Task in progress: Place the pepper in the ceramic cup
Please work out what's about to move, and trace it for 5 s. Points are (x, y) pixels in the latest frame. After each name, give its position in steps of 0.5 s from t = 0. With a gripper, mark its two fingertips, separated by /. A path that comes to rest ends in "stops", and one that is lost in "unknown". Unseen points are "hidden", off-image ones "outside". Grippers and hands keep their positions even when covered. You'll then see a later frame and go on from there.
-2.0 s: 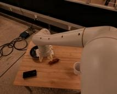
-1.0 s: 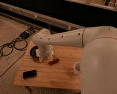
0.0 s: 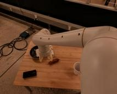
robot's right gripper: (41, 62)/(52, 61) (41, 62)/(52, 61) (41, 62)/(53, 60) (46, 59)/(56, 59) (48, 58)/(58, 59) (51, 60)/(60, 61) (52, 60)/(61, 62) (52, 60)/(60, 62) (51, 60)/(59, 63) (52, 60)/(57, 62) (55, 60)/(55, 60)

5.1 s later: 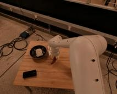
dark red pepper: (54, 60) (56, 58) (60, 59) (67, 60) (74, 61) (77, 62) (80, 63) (81, 65) (80, 65) (79, 66) (78, 67)
robot's right gripper: (55, 60)/(56, 60) (57, 57)/(58, 57) (61, 56)/(62, 56) (70, 58)/(71, 58) (76, 58)/(77, 58) (79, 59)/(80, 59) (82, 60)/(83, 60) (83, 62)/(83, 62) (79, 63)/(85, 63) (75, 62)/(89, 64) (75, 62)/(89, 64)

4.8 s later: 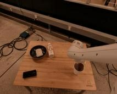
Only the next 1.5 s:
robot's right gripper: (75, 62)/(89, 64) (74, 61)/(88, 63) (69, 58)/(83, 60) (65, 58)/(79, 59)

